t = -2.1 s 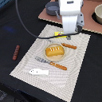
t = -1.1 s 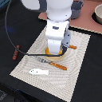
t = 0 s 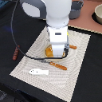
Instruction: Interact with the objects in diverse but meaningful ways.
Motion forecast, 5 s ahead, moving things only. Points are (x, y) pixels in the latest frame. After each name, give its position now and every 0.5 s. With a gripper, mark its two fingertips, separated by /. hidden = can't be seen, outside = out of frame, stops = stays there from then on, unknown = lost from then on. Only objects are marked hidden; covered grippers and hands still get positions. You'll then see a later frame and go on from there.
toy bread loaf: (55, 51) (55, 51) (55, 51) (55, 51) (55, 51) (58, 50) (60, 44) (57, 36) (52, 32) (47, 30) (43, 29)
gripper: (57, 53)/(56, 41) (56, 54)/(55, 43) (56, 55)/(55, 44) (56, 55)/(55, 44) (56, 53)/(55, 47) (59, 53)/(58, 46) (61, 46)/(61, 39) (60, 37)/(58, 30) (53, 34)/(52, 27) (48, 32)/(47, 26) (44, 31)/(43, 24)

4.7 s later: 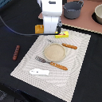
toy bread loaf: (45, 29) (41, 28) (39, 32) (37, 36) (36, 40) (36, 43) (36, 44) stops
gripper: (46, 32)/(46, 25) (43, 31)/(42, 24) (40, 34)/(39, 28) (35, 40)/(35, 34) (35, 43)/(36, 37) (36, 44)/(36, 38) (36, 46)/(36, 35) (29, 42)/(33, 32) (19, 44)/(27, 34) (11, 46)/(24, 38) (9, 46)/(24, 40)

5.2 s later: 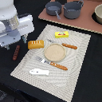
reddish-brown toy sausage: (16, 53) (16, 53) (16, 53) (16, 53) (16, 53) (16, 53) (17, 53) (17, 50) (23, 35) (33, 19) (44, 7)
gripper: (9, 46)/(24, 40) (8, 47)/(23, 42) (7, 46)/(23, 44) (7, 47)/(22, 48) (9, 50)/(24, 50) (10, 52)/(24, 52) (16, 53)/(20, 53) (16, 52)/(19, 52) (20, 36)/(23, 36) (32, 16)/(36, 16) (44, 4)/(47, 3)

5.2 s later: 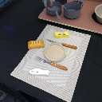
reddish-brown toy sausage: (48, 3) (53, 2) (55, 1) (55, 0) (55, 0) (53, 8) stops
gripper: (47, 3)/(50, 2) (53, 2)/(56, 1) (55, 1)/outside outside outside (53, 0)/outside outside outside outside (46, 7)/outside (40, 17)/(45, 9)

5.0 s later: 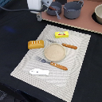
toy bread loaf: (36, 44) (36, 44) (36, 44) (36, 44) (36, 45) (36, 45) (36, 45) (35, 43) (30, 38) (25, 37) (22, 39)
gripper: (40, 17)/(45, 9) (36, 28)/(39, 18) (36, 35)/(39, 26) (37, 40)/(40, 31) (36, 45)/(39, 35) (35, 48)/(38, 39) (36, 47)/(37, 42) (35, 46)/(37, 41) (29, 40)/(32, 34) (17, 38)/(22, 31) (13, 38)/(20, 33)

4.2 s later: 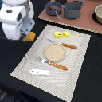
toy bread loaf: (27, 35) (24, 37) (21, 39) (19, 41) (20, 46) (21, 48) stops
gripper: (25, 38)/(28, 32) (15, 38)/(20, 32) (12, 38)/(21, 34) (14, 42)/(22, 38) (16, 47)/(24, 43) (15, 50)/(26, 44) (13, 43)/(26, 36) (13, 38)/(28, 31) (16, 40)/(32, 32) (19, 43)/(35, 34) (20, 43)/(37, 34)

